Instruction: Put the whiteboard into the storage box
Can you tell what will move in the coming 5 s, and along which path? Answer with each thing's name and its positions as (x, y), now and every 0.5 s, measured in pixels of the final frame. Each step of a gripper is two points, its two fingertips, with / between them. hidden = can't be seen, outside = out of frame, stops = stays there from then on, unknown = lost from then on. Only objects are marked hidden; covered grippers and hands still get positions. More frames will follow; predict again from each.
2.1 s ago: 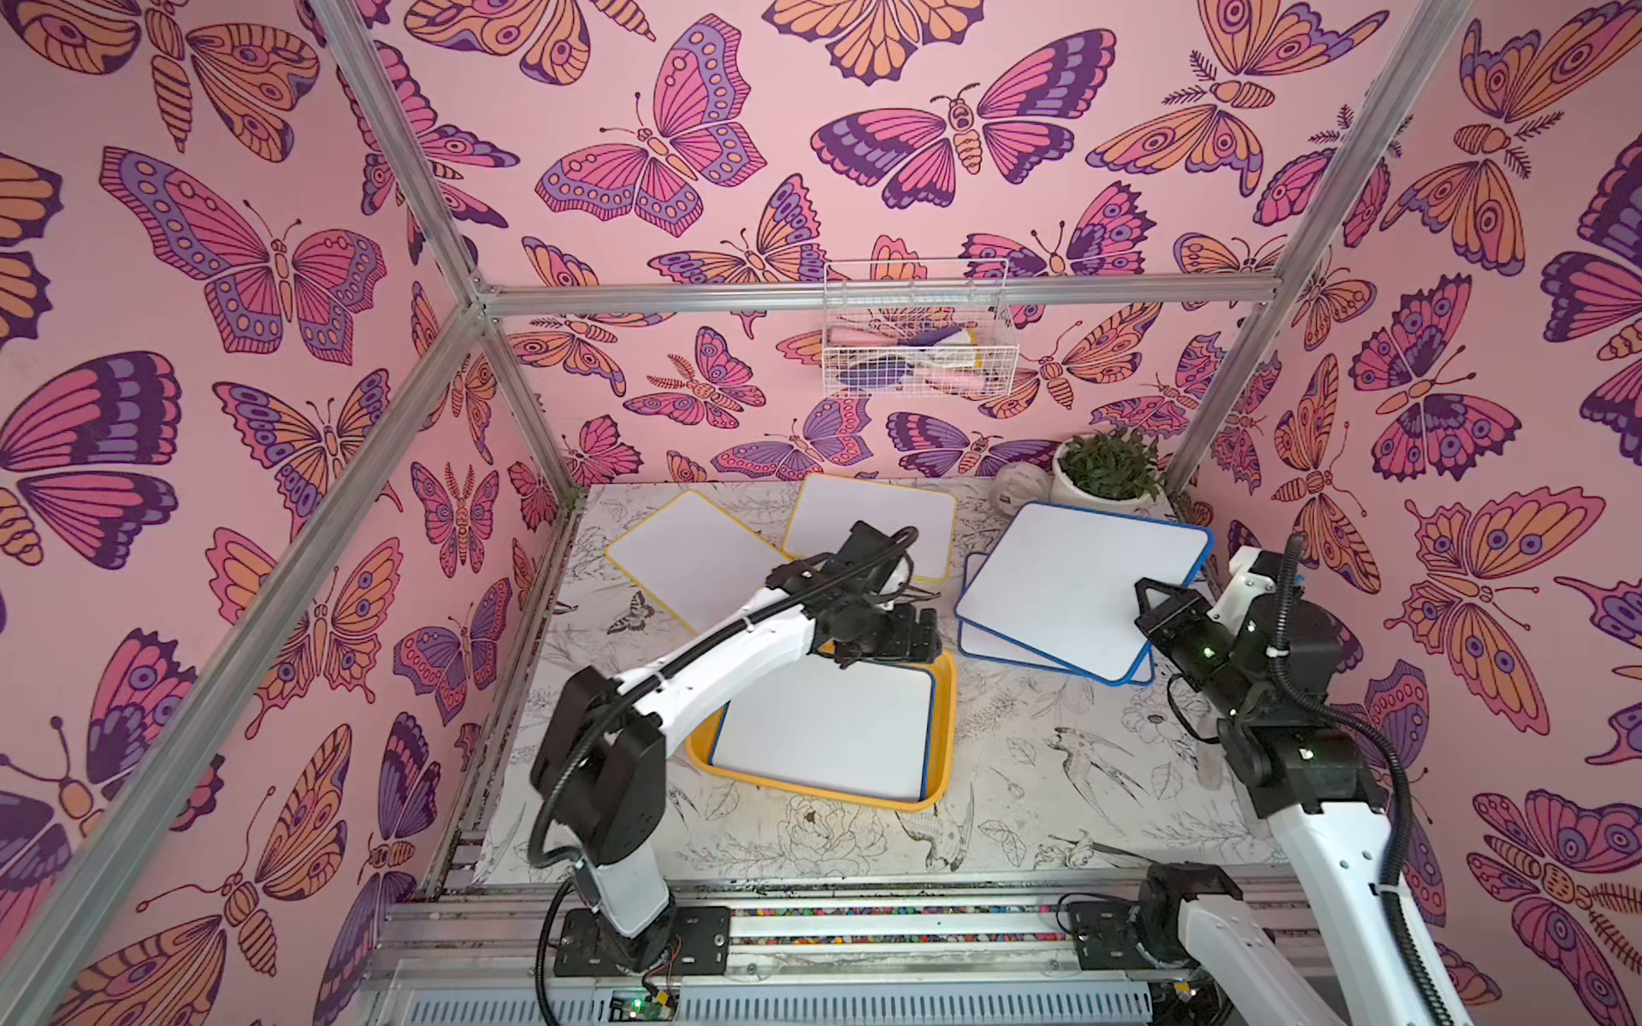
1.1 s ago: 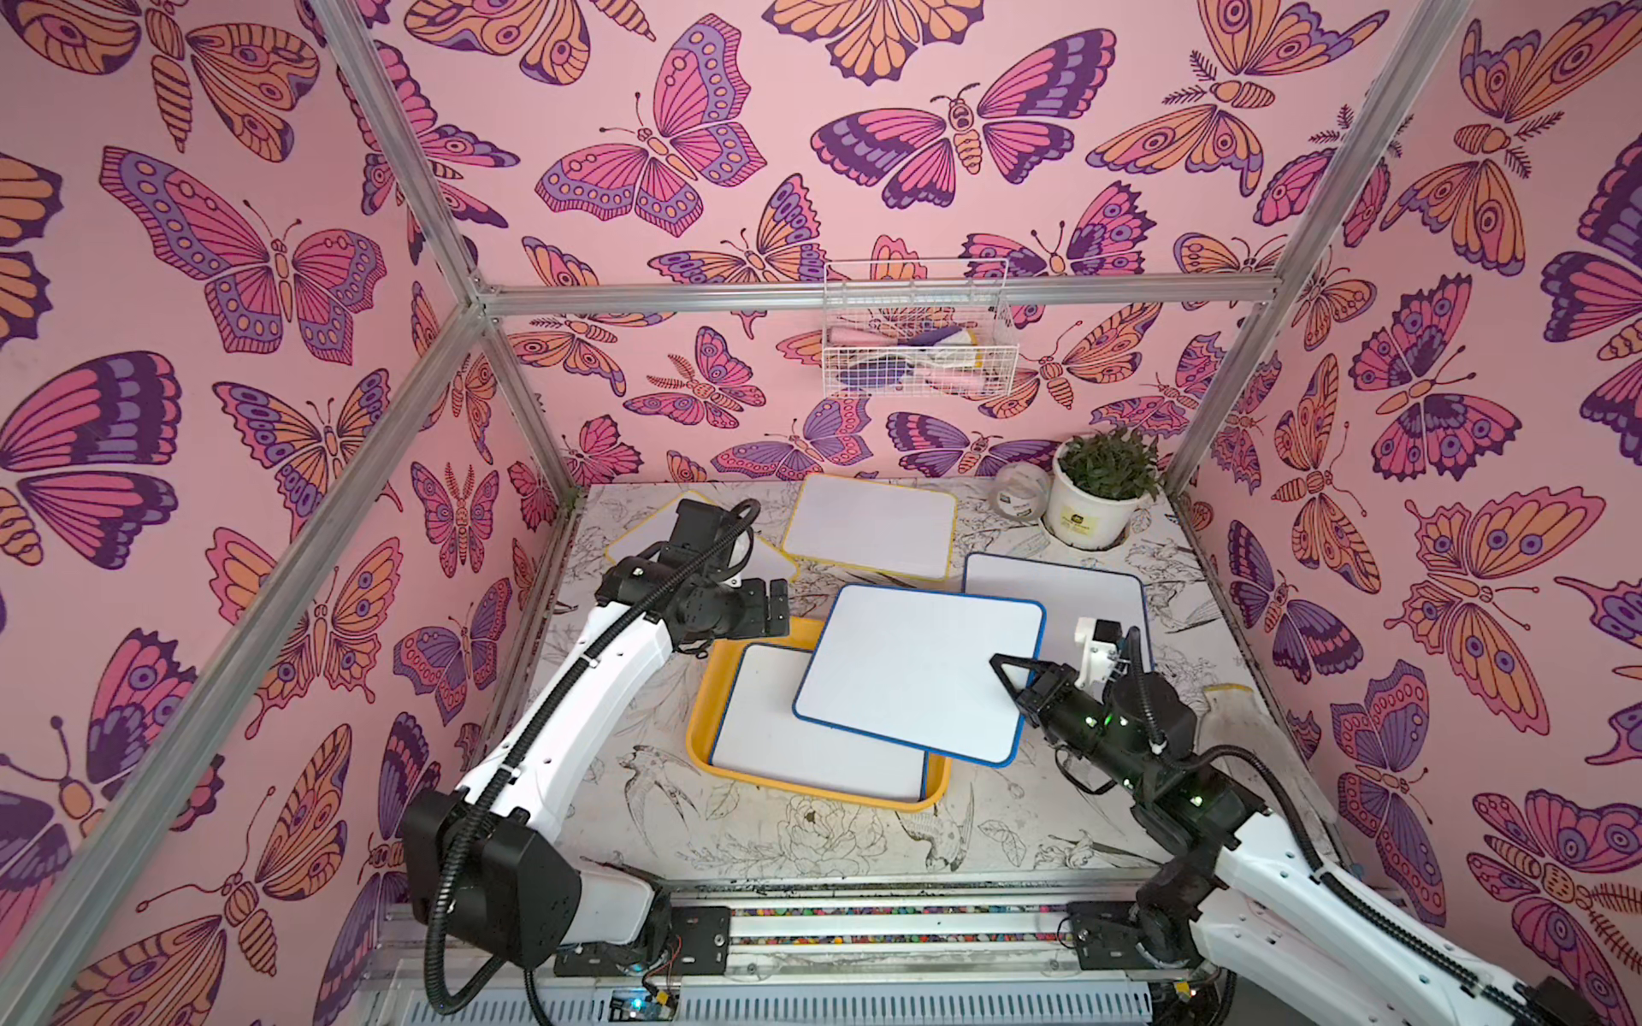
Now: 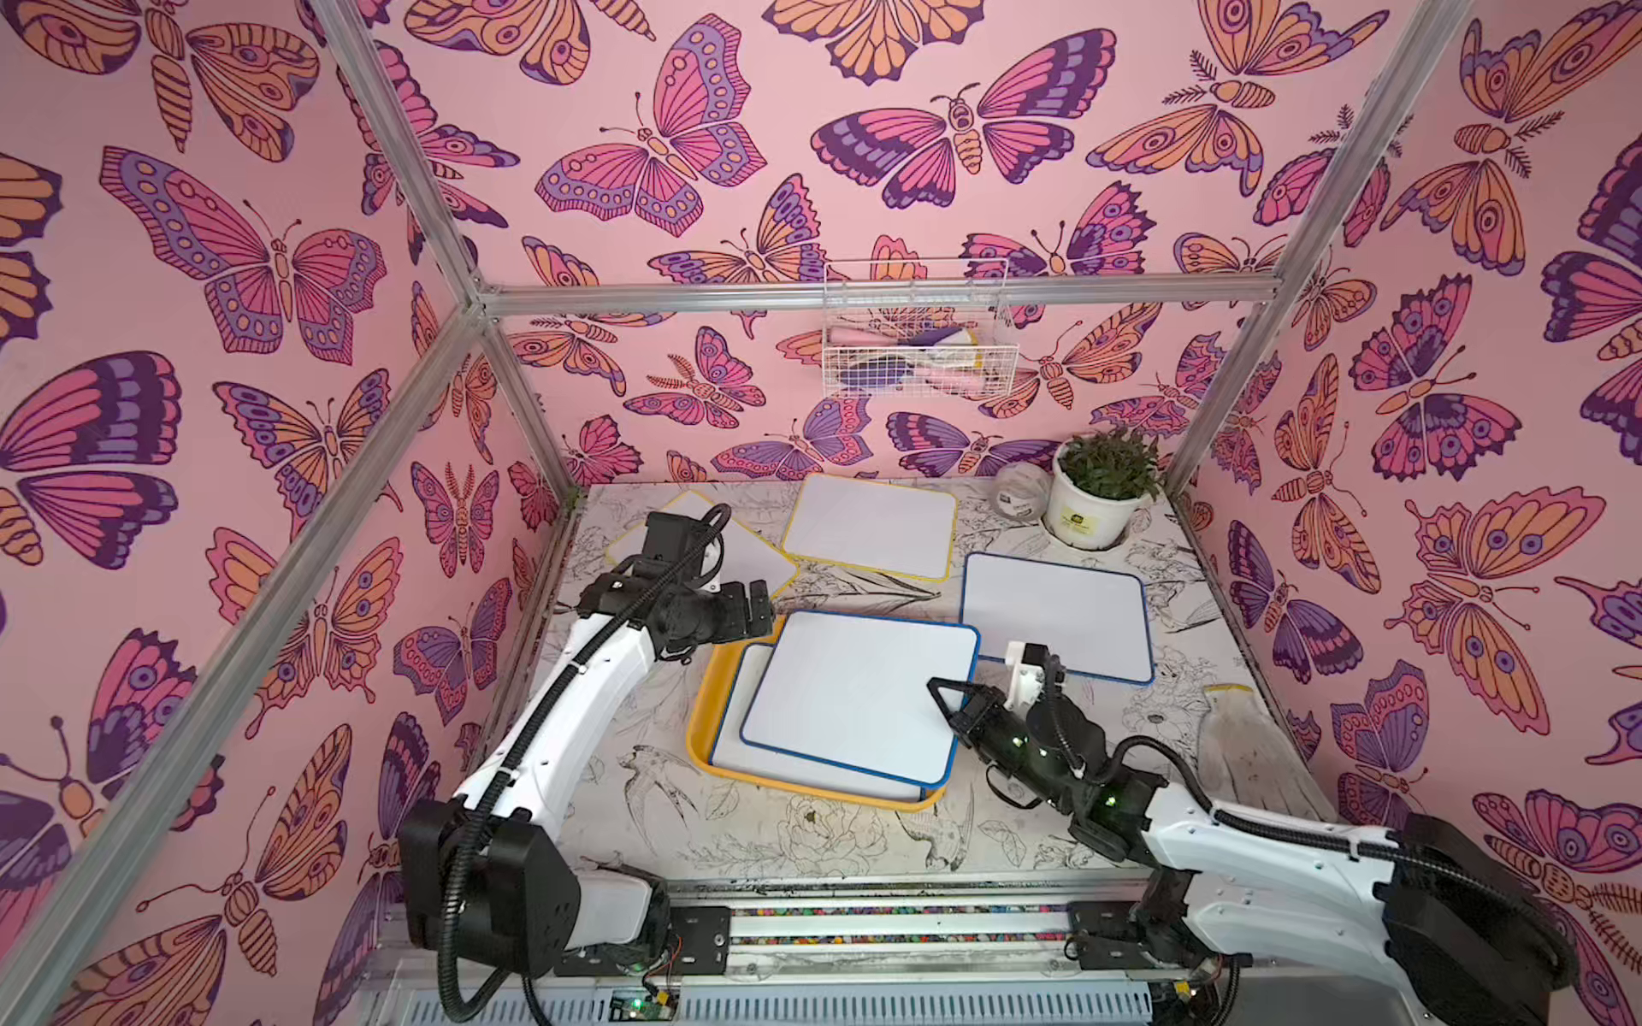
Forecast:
blue-framed whiteboard: (859, 695) (836, 703) (824, 708) (829, 713) (827, 718) (826, 721) (826, 722) (831, 739) (788, 761) (725, 769) (675, 769)
yellow storage box: (824, 713) (824, 713) (824, 713) (824, 713) (824, 713) (824, 713) (824, 714) (831, 731) (785, 752) (720, 759) (670, 759)
robot's left gripper: (707, 625)/(771, 613) (704, 625)/(768, 612) (705, 627)/(768, 613) (701, 628)/(765, 614) (699, 635)/(763, 621) (700, 653)/(762, 640) (697, 654)/(759, 641) (696, 654)/(758, 641) (692, 650)/(755, 638) (680, 648)/(743, 634) (677, 645)/(741, 629)
robot's right gripper: (930, 681)/(932, 684) (902, 689)/(903, 691) (889, 688)/(891, 692) (885, 676)/(911, 705) (907, 687)/(956, 718) (948, 683)/(995, 695) (937, 716)/(956, 718) (953, 726)/(959, 727) (917, 743)/(923, 743) (786, 729)/(808, 730) (873, 666)/(927, 679)

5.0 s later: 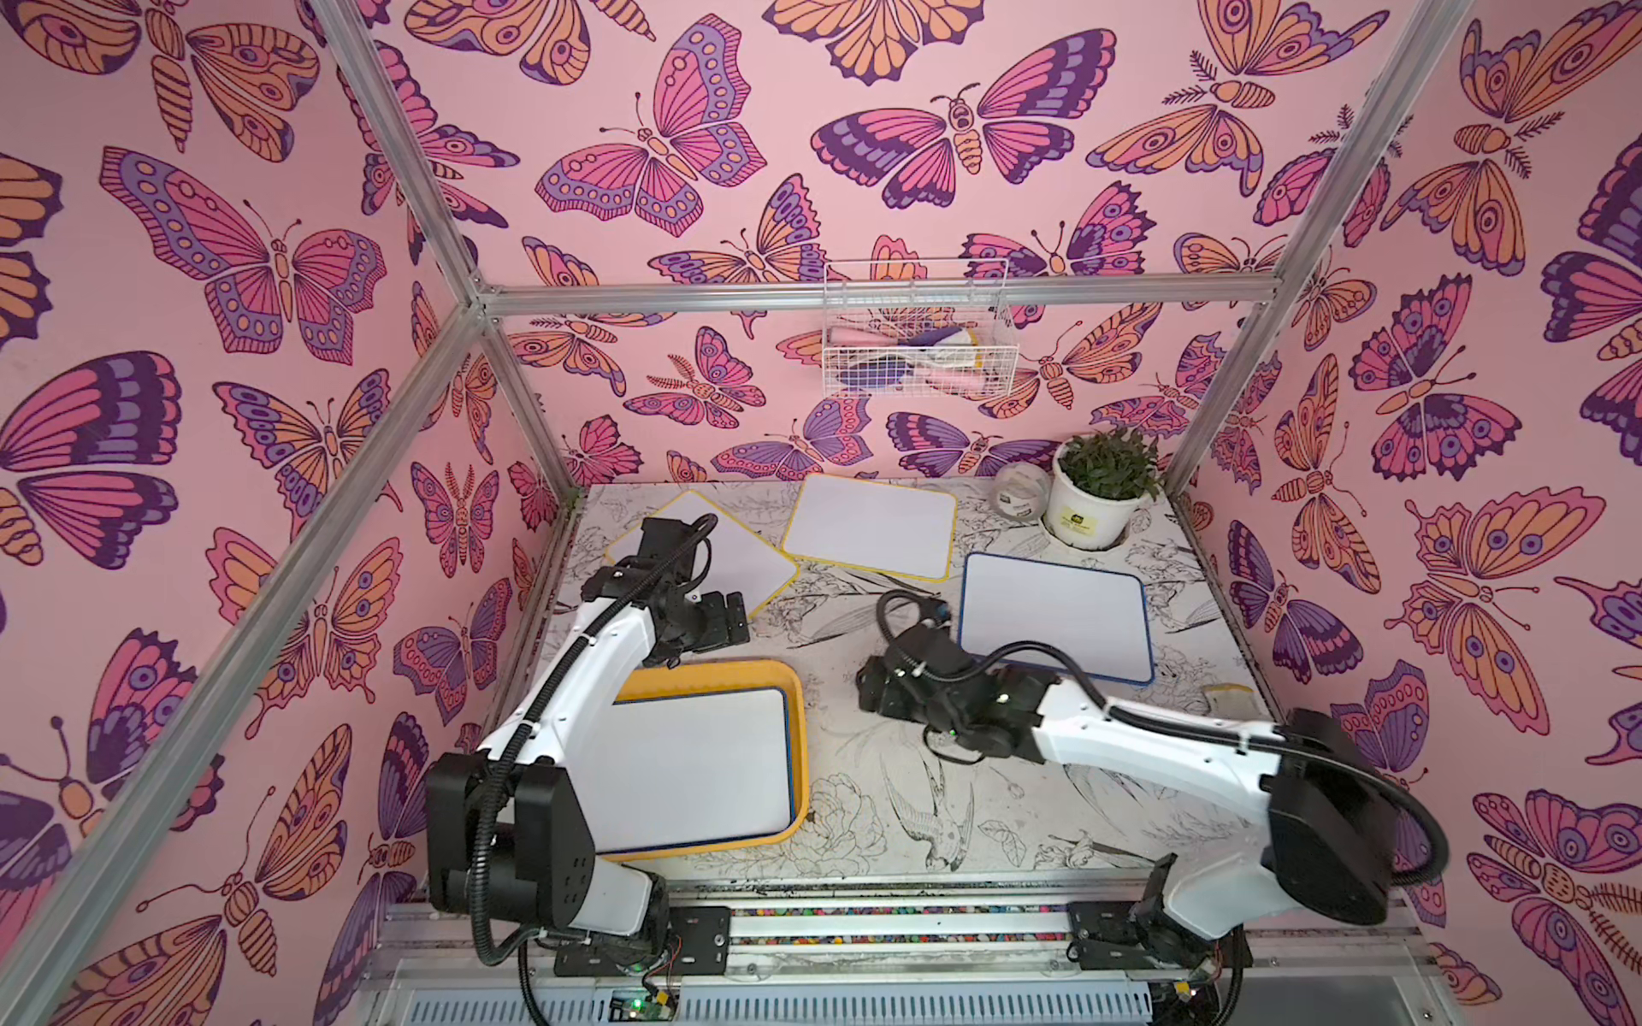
blue-framed whiteboard: (1054, 616) (1054, 617) (1054, 618) (1046, 626) (1020, 647) (995, 669) (983, 681) stops
robot's left gripper: (676, 645)/(741, 629) (733, 645)/(799, 641) (742, 646)/(808, 645) (742, 646)/(807, 645) (733, 644)/(798, 640) (725, 642)/(790, 636) (798, 645)/(864, 654) (856, 659)/(919, 670) (861, 664)/(923, 672) (874, 666)/(935, 668) (882, 665)/(942, 665)
robot's right gripper: (860, 675)/(912, 687) (953, 609)/(1011, 627) (928, 606)/(982, 616) (900, 631)/(950, 642) (863, 673)/(913, 684) (850, 714)/(903, 722) (986, 647)/(1043, 674) (1043, 658)/(1105, 688) (1039, 672)/(1100, 702) (1028, 678)/(1087, 708) (1021, 672)/(1079, 702)

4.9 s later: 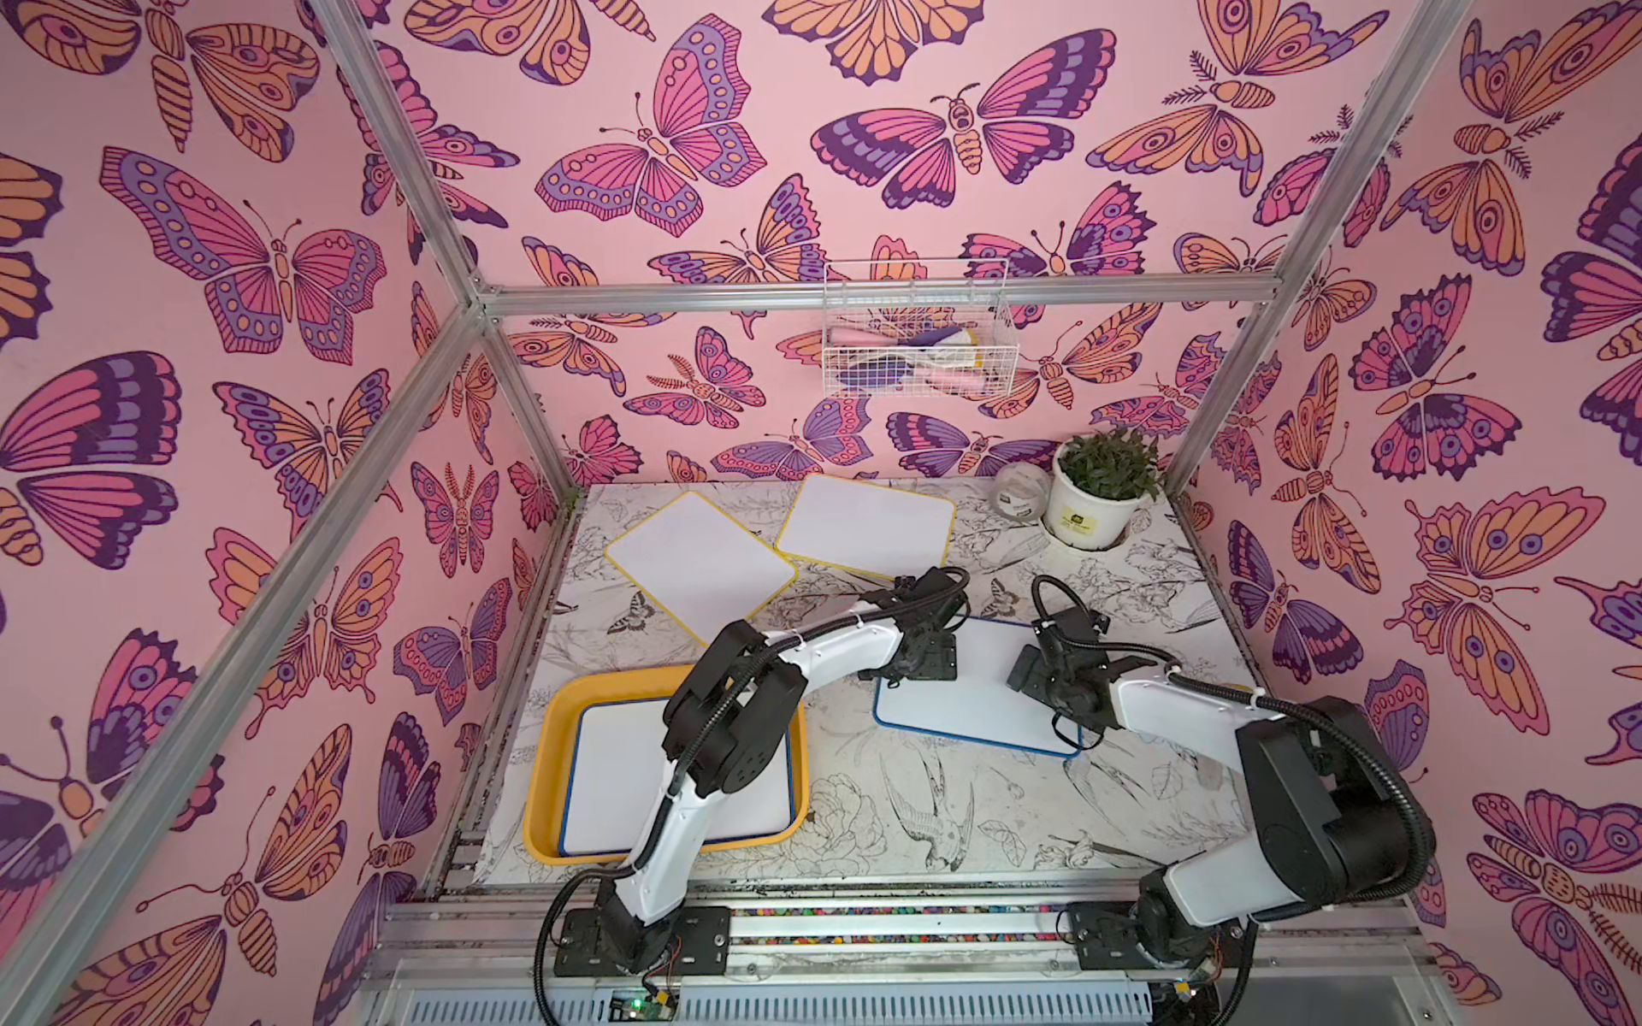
blue-framed whiteboard: (977, 680) (972, 680) (960, 682) (949, 677) (951, 677) (959, 676) (967, 675) (973, 673) (975, 668) (983, 655) (1004, 624)
robot's left gripper: (882, 665)/(943, 665) (878, 663)/(937, 663) (868, 660)/(927, 660) (856, 660)/(915, 659) (855, 660)/(913, 651) (870, 662)/(926, 651) (871, 662)/(926, 650) (875, 665)/(929, 652) (877, 667)/(931, 654) (872, 674)/(928, 661) (849, 630)/(911, 624)
robot's right gripper: (1021, 673)/(1079, 704) (1013, 673)/(1070, 703) (1014, 666)/(1059, 709) (1017, 652)/(1048, 702) (1020, 652)/(1046, 703) (1020, 662)/(1039, 715) (1034, 640)/(1045, 687) (1048, 646)/(1054, 672) (1052, 658)/(1055, 669) (1057, 660)/(1058, 663) (1071, 638)/(1073, 641)

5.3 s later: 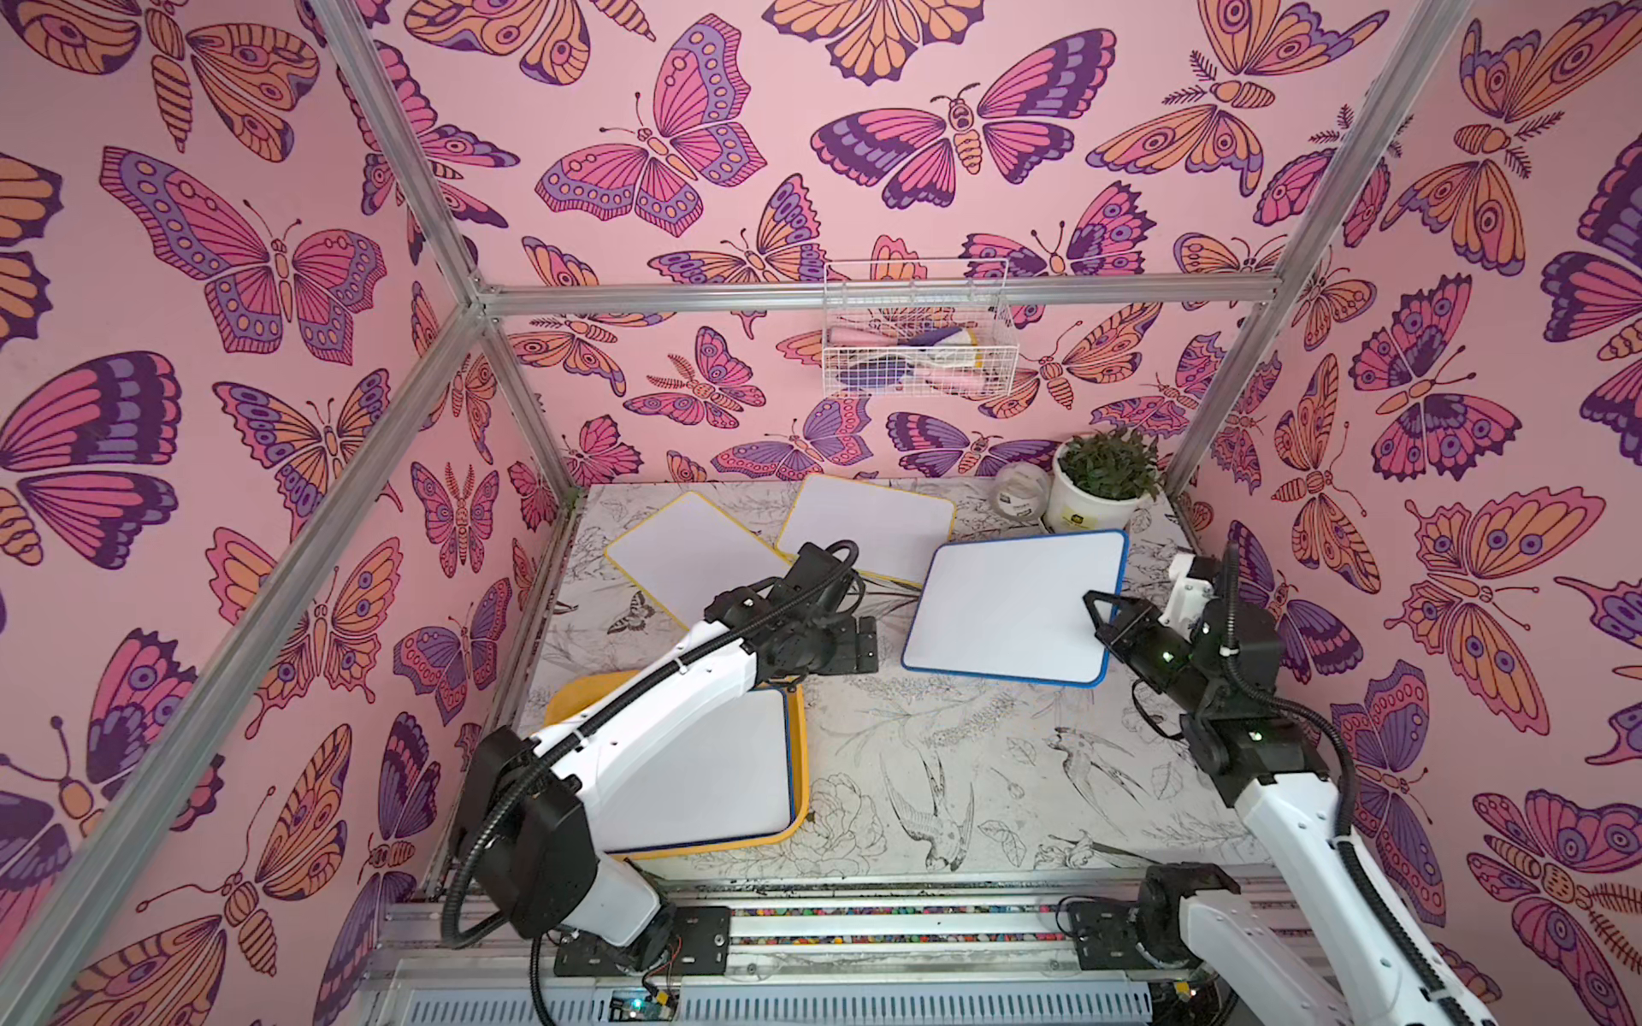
blue-framed whiteboard: (675, 769) (679, 769) (744, 754) (814, 743) (840, 739) (839, 739) (839, 739) (839, 739) (839, 739) (839, 739) hidden
blue-framed whiteboard: (1016, 605) (1029, 571) (1047, 575) (1063, 567) (1016, 589) (945, 658) (907, 700) (884, 711) (866, 720) (854, 727) (837, 735)
yellow storage box: (670, 759) (672, 759) (742, 746) (811, 734) (839, 728) stops
robot's left gripper: (804, 654)/(870, 649) (769, 735)/(837, 729) (864, 717)/(929, 715) (900, 688)/(964, 689) (768, 667)/(832, 654) (743, 648)/(808, 635) (742, 642)/(807, 632) (734, 639)/(797, 627) (726, 641)/(788, 625) (718, 638)/(779, 620) (710, 637)/(771, 618)
robot's right gripper: (1088, 594)/(1090, 596) (1102, 551)/(1105, 553) (1117, 555)/(1120, 557) (1144, 544)/(1148, 546) (1096, 546)/(1099, 548) (1012, 628)/(1014, 630) (965, 670)/(967, 672) (937, 665)/(950, 679) (927, 657)/(948, 682) (916, 662)/(945, 694) (897, 647)/(937, 679)

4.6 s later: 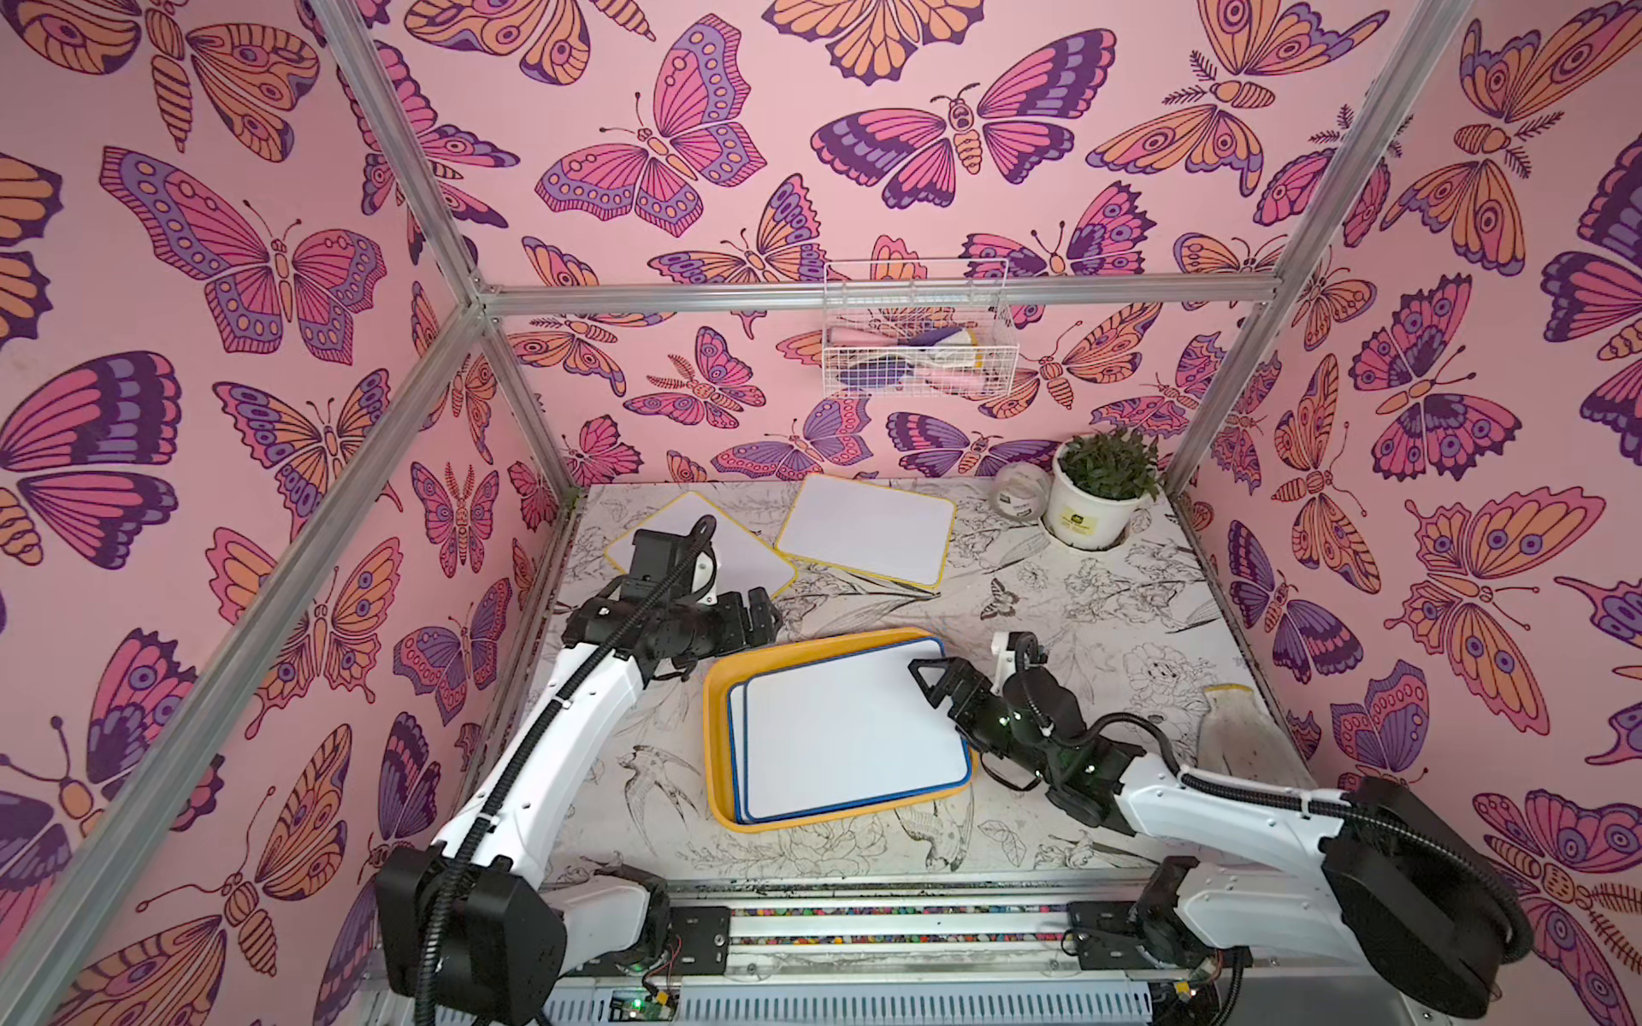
blue-framed whiteboard: (852, 728) (834, 736) (834, 736) (845, 736) (958, 716) (985, 711) stops
yellow storage box: (839, 728) (839, 728) (839, 728) (850, 728) (969, 708) (998, 703) stops
yellow-framed whiteboard: (700, 564) (700, 564) (700, 564) (700, 564) (700, 564) (700, 564) (700, 566) (702, 575) (705, 590) (716, 628) (721, 652)
robot's left gripper: (717, 636)/(778, 619) (710, 638)/(770, 618) (696, 662)/(758, 640) (709, 728)/(770, 705) (850, 674)/(911, 664) (742, 652)/(800, 628) (720, 626)/(772, 599) (719, 633)/(768, 605) (711, 666)/(760, 634) (724, 720)/(771, 684) (718, 749)/(771, 710)
robot's right gripper: (912, 664)/(942, 697) (896, 642)/(941, 672) (941, 667)/(1006, 680) (984, 647)/(1046, 666) (1016, 639)/(1075, 664) (989, 647)/(1045, 661) (936, 663)/(993, 661) (936, 659)/(992, 657) (936, 657)/(992, 656) (917, 654)/(975, 648) (803, 634)/(860, 618)

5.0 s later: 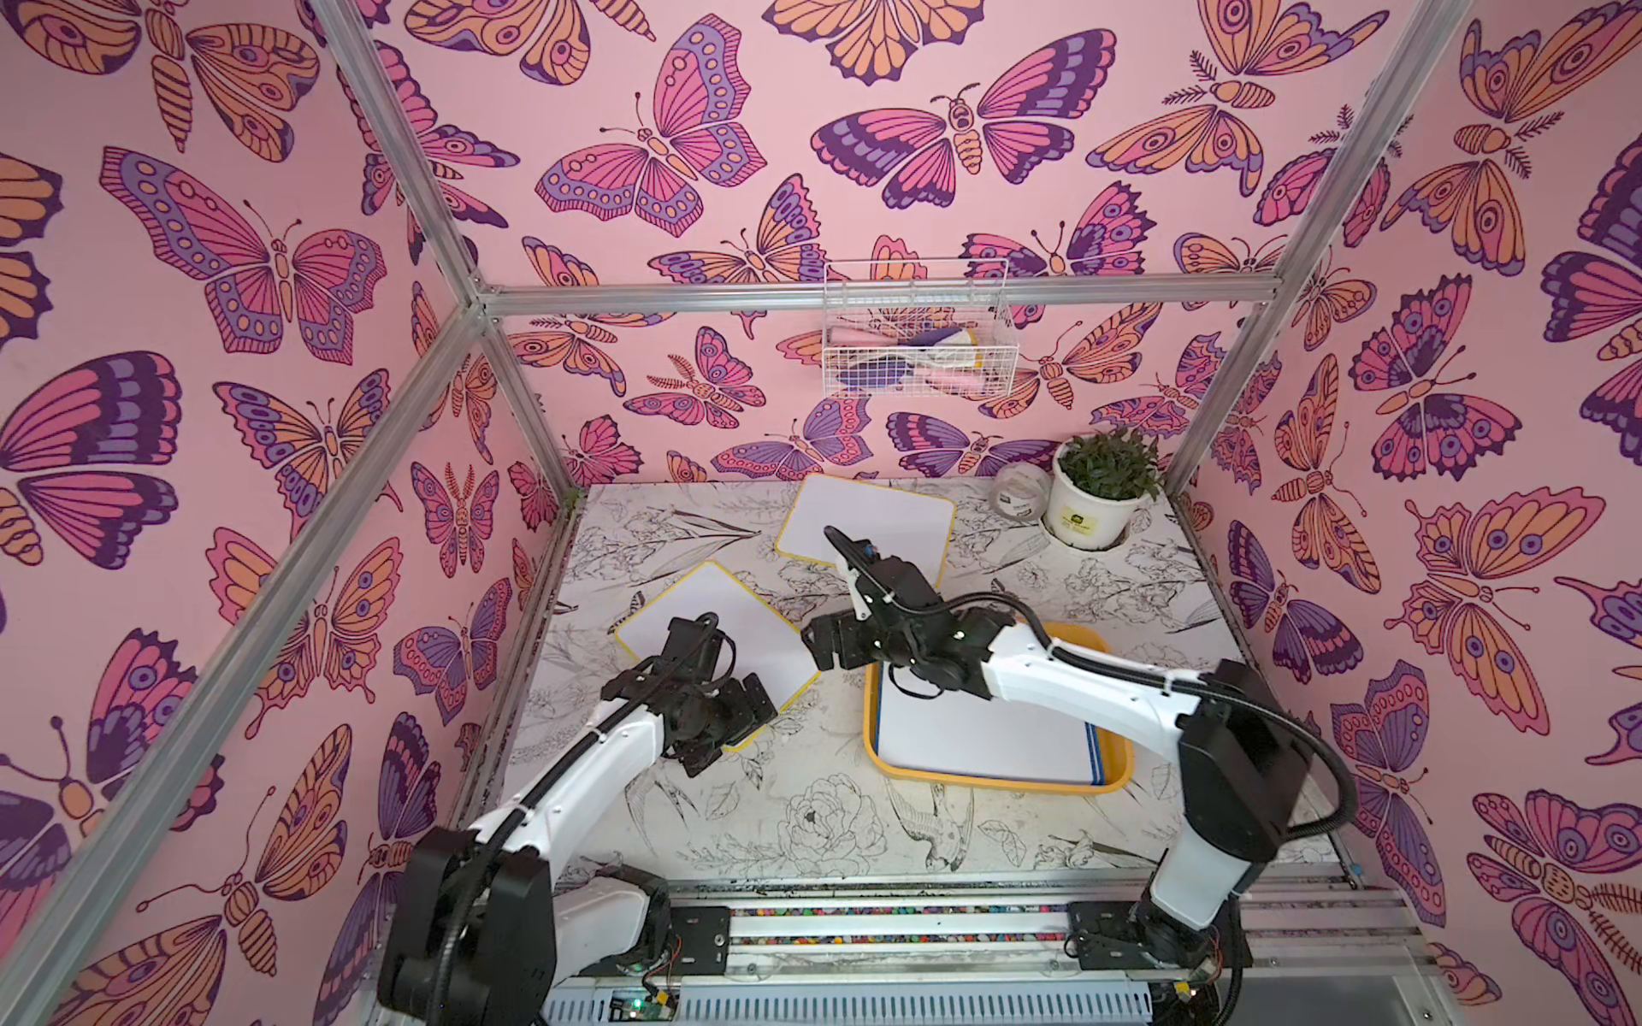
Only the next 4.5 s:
robot's left gripper: (718, 749)/(771, 710) (675, 724)/(724, 676) (653, 715)/(692, 663) (660, 693)/(696, 644) (661, 679)/(698, 633) (667, 678)/(710, 637) (662, 686)/(708, 647) (665, 685)/(712, 648) (674, 681)/(721, 644) (686, 671)/(728, 632)
robot's right gripper: (803, 634)/(860, 618) (758, 630)/(812, 612) (744, 631)/(796, 615) (745, 636)/(797, 620) (752, 669)/(805, 656) (761, 679)/(817, 669) (753, 649)/(809, 644) (743, 647)/(800, 647) (757, 633)/(808, 649) (775, 619)/(819, 650)

